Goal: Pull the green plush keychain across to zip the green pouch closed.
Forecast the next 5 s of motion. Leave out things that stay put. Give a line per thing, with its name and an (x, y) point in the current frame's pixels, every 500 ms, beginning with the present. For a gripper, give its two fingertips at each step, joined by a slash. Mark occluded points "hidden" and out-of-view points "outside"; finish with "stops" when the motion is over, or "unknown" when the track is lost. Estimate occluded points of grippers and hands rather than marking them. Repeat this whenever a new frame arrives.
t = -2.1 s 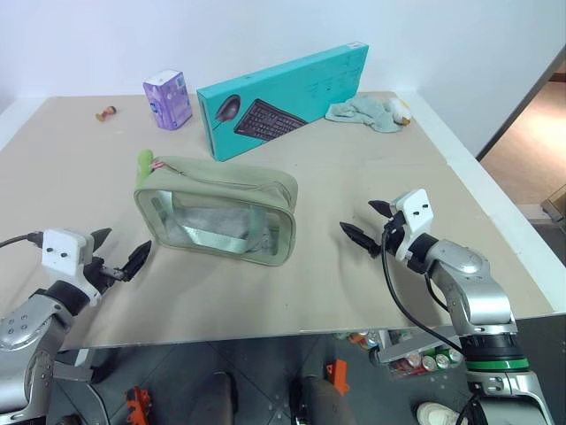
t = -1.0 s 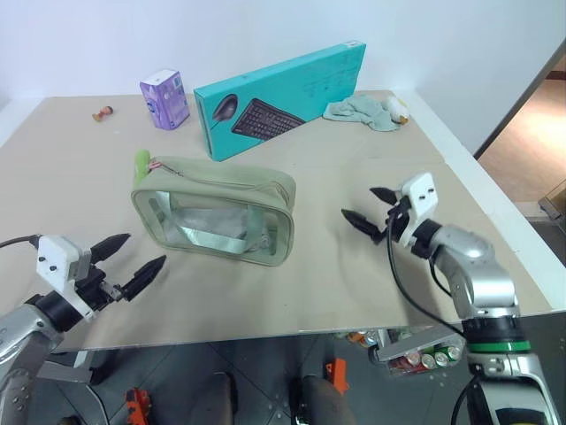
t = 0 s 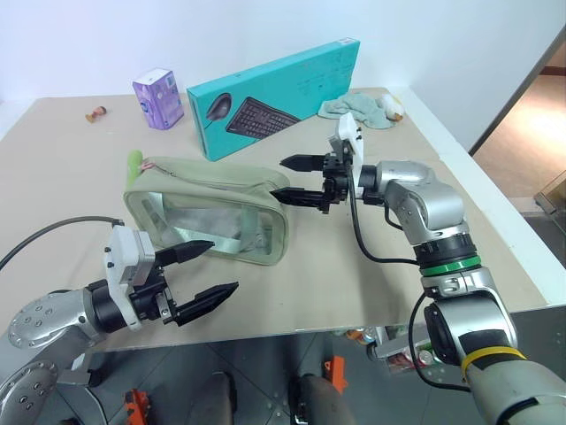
green pouch with clear window: (209, 211) (208, 210) (250, 197) (279, 191) (280, 193) (280, 193) (279, 192) (276, 190) (280, 192) (293, 194) (290, 194)
green plush keychain: (135, 167) (136, 167) (178, 158) (206, 156) (209, 157) (209, 157) (208, 157) (205, 156) (208, 160) (218, 165) (216, 163)
left gripper: (215, 243)/(239, 283) (214, 243)/(240, 282) (214, 243)/(239, 282) (215, 242)/(239, 280) (216, 241)/(240, 278) (221, 233)/(245, 269) (219, 233)/(243, 268) (215, 231)/(241, 266) (211, 234)/(237, 268) (218, 241)/(240, 278) (207, 213)/(230, 237)
right gripper: (279, 163)/(270, 192) (275, 175)/(270, 187) (315, 164)/(313, 172) (361, 143)/(352, 160) (393, 124)/(371, 156) (358, 162)/(338, 188) (345, 180)/(333, 192) (338, 176)/(332, 185) (343, 181)/(338, 191) (356, 182)/(351, 192) (353, 182)/(348, 191)

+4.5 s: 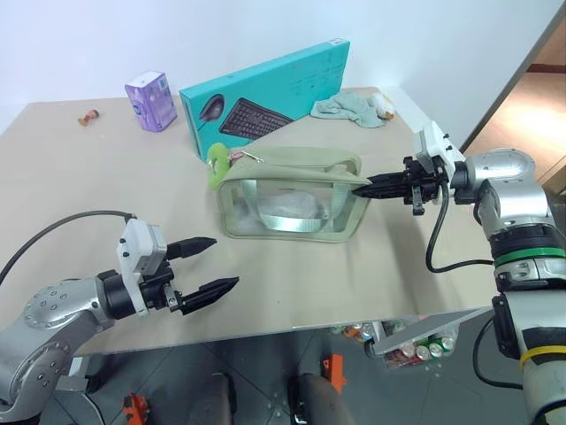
green plush keychain: (218, 165) (216, 163) (213, 161) (212, 160) (214, 160) (212, 158) (239, 155) (291, 153) (286, 170) (279, 189) (278, 193)
left gripper: (218, 241)/(240, 278) (207, 213)/(230, 237) (195, 185)/(220, 195) (198, 171)/(221, 175) (210, 166)/(226, 168) (212, 162)/(217, 163) (239, 153)/(243, 156) (292, 148)/(297, 153) (258, 153)/(276, 173) (207, 161)/(235, 185) (212, 173)/(235, 192)

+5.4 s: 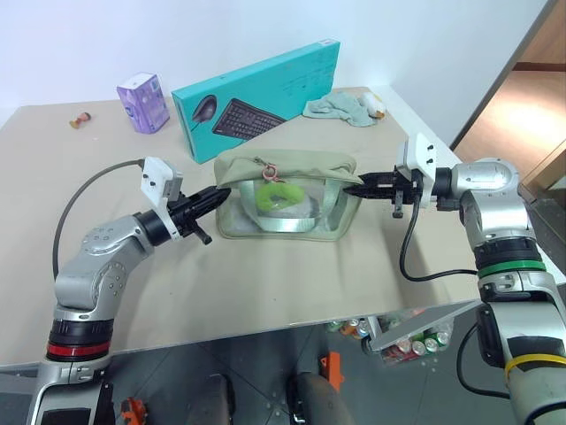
green pouch with clear window: (287, 193) (294, 194) (299, 196) (297, 196) (298, 196) (301, 196) (305, 197) stops
green plush keychain: (279, 195) (287, 196) (294, 195) (293, 195) (288, 197) (305, 168) (326, 132) (343, 133) (412, 143) (401, 164) (390, 186)
left gripper: (226, 186)/(232, 189) (233, 187)/(239, 190) (241, 192)/(246, 195) (238, 193)/(243, 196) (240, 192)/(245, 195) (243, 193)/(249, 195) (248, 193)/(253, 196) (249, 189)/(254, 191) (248, 189)/(253, 191) (239, 188)/(252, 195) (231, 187)/(251, 199)
right gripper: (348, 178)/(342, 189) (373, 151)/(361, 188) (321, 181)/(306, 219) (310, 181)/(294, 215) (301, 190)/(294, 199) (317, 157)/(312, 167) (338, 116)/(334, 127) (357, 120)/(354, 131) (426, 129)/(422, 138) (417, 151)/(405, 167) (407, 172)/(389, 196)

